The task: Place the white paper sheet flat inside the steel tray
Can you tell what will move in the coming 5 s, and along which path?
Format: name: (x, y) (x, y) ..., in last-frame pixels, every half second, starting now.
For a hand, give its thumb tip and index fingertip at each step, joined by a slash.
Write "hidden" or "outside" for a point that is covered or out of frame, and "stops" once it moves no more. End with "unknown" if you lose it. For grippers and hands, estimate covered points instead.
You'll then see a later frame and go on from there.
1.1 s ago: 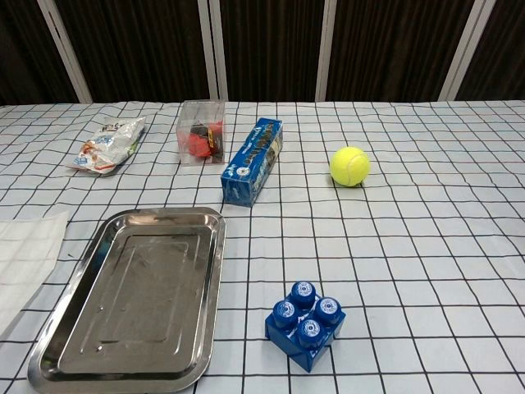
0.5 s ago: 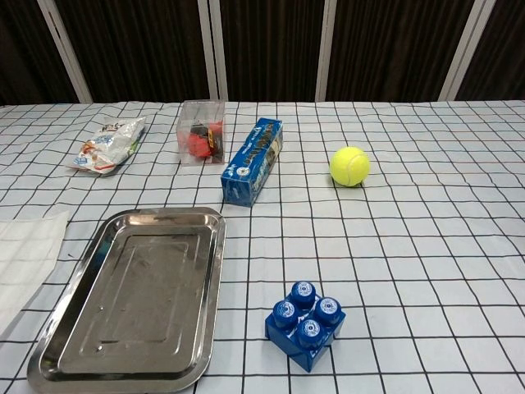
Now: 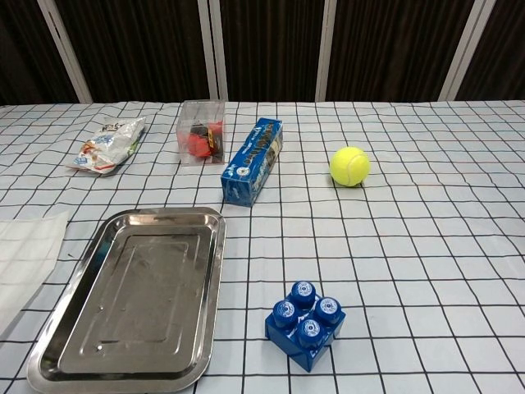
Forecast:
white paper sheet: (11, 264) (11, 264) (11, 264) (12, 263) (17, 256) (23, 234) (61, 198) (132, 276) (124, 285) (128, 290) (143, 292)
five-fingered robot hand: outside outside outside outside outside outside (27, 141)/(31, 135) (83, 240)/(88, 236) (60, 284)/(65, 282) (66, 296)/(72, 293) (92, 298)/(97, 296)

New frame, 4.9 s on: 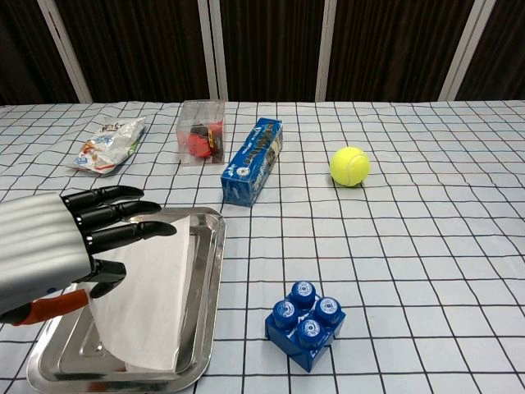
white paper sheet: (139, 291) (157, 292) (147, 305) (141, 297) (144, 295) (144, 295) (144, 295) (144, 295) (143, 296) (138, 298) (137, 299)
five-fingered robot hand: (88, 296)/(93, 295) (107, 305)/(113, 302) (87, 315)/(92, 313) (66, 311)/(108, 283) (37, 318)/(142, 240) (11, 287)/(67, 210) (10, 290)/(73, 229) (45, 310)/(122, 266) (66, 323)/(140, 285) (58, 329)/(135, 291) (48, 327)/(127, 290)

